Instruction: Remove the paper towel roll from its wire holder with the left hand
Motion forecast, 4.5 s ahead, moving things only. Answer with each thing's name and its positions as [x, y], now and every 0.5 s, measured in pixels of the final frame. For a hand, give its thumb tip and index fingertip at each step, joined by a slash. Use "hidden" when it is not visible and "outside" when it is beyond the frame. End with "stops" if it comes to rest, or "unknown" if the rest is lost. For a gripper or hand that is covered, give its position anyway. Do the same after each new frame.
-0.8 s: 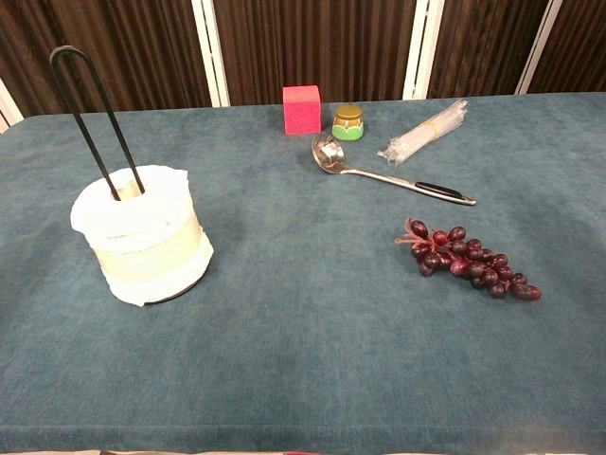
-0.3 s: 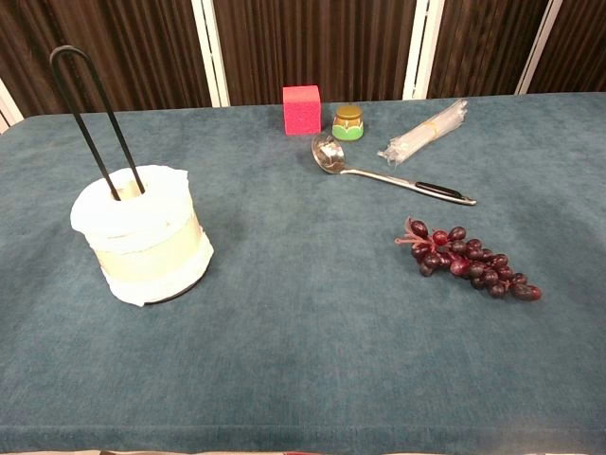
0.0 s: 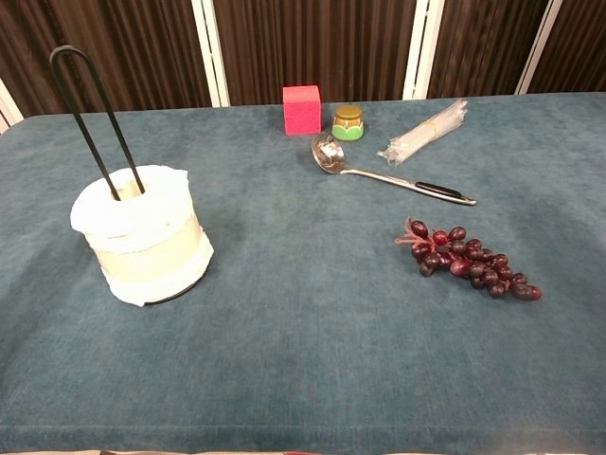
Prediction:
white paper towel roll: [143, 234] [143, 234] [163, 236] [149, 212] [98, 114] [30, 22] hidden hidden hidden hidden
black wire towel holder: [128, 194] [128, 194] [145, 194] [144, 194] [136, 179] [131, 171] stops
left robot hand: outside [116, 241]/[117, 158] [157, 243]/[150, 164] [140, 210]/[137, 144] [76, 96]/[78, 54] outside outside outside outside outside

